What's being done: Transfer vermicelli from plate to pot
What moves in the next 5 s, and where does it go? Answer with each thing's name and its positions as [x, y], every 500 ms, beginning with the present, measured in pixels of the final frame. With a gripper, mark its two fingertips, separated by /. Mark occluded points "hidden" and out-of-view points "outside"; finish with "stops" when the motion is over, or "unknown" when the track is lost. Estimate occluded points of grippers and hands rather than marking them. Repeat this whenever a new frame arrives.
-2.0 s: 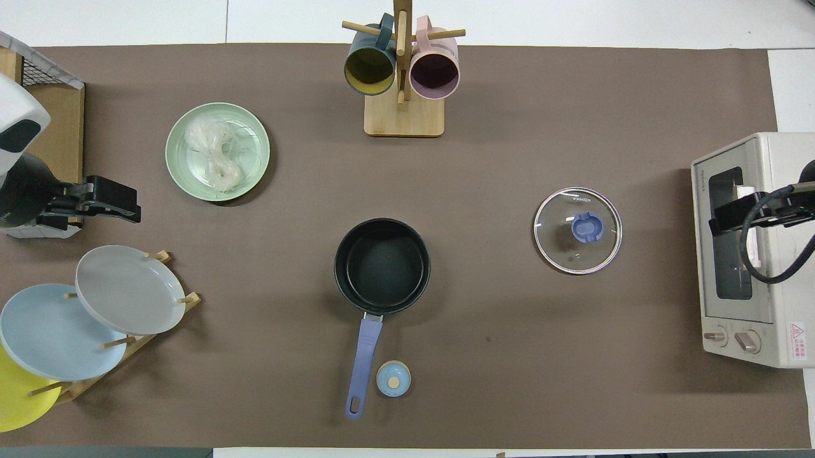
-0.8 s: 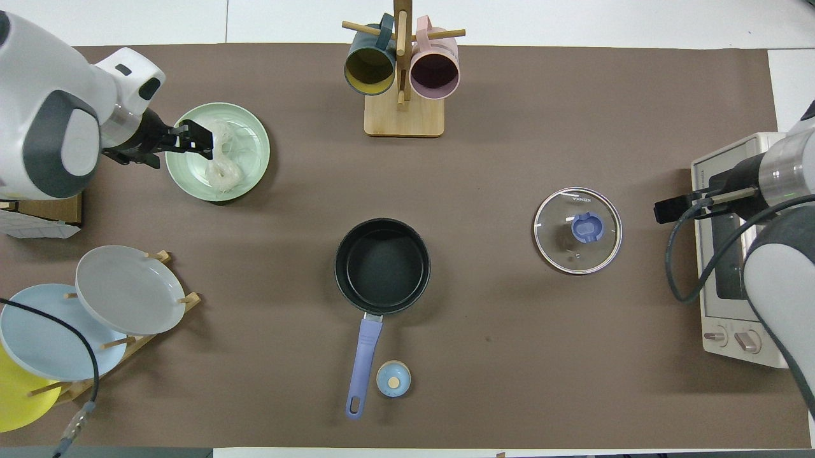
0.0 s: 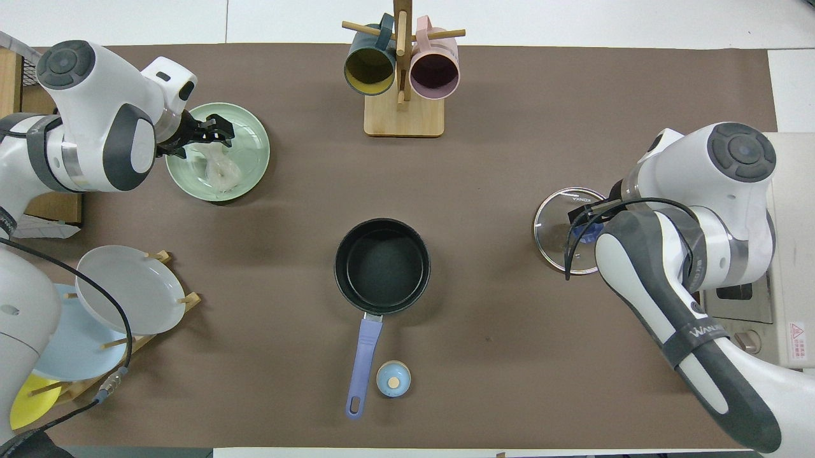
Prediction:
white vermicelli bundle: [215, 153] [218, 159] [273, 196] [328, 235] [393, 292] [390, 286] [383, 273] [378, 266] [378, 266] hidden hidden
glass lid with blue knob: [578, 230] [578, 230] [577, 230] [576, 230] [578, 224] [591, 214] [570, 214] [497, 227] [436, 239] hidden hidden
robot's left gripper: [225, 140]/[183, 152] [215, 141]/[200, 145] [203, 135]/[192, 139] [329, 209]/[316, 214] [385, 265]/[374, 269] [381, 255]/[371, 259] [385, 242]/[354, 253] [227, 172]/[169, 189] [140, 206]/[75, 213] [129, 204]/[60, 208] [129, 206]/[59, 210]
robot's right gripper: [624, 208]/[578, 220] [609, 215]/[564, 227] [605, 221]/[563, 232] [598, 223]/[568, 232] [605, 213]/[574, 223] [622, 198]/[587, 210] [609, 200]/[572, 212] [516, 219]/[478, 227] [427, 250]/[390, 254] [394, 271]/[359, 274] [397, 268]/[361, 271]

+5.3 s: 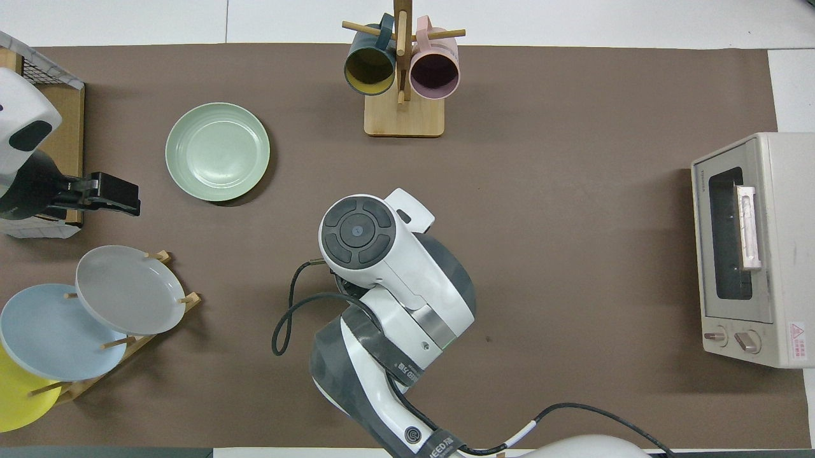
robot's right gripper: [400, 265]/[366, 268] [399, 262]/[364, 265] [412, 250]/[361, 253] [554, 193]/[493, 197] [694, 196]/[625, 199] [728, 213]/[661, 216] [748, 222]/[681, 225] [749, 222]/[681, 225] [750, 220]/[682, 223] [754, 218]/[684, 222] [754, 213]/[684, 217]

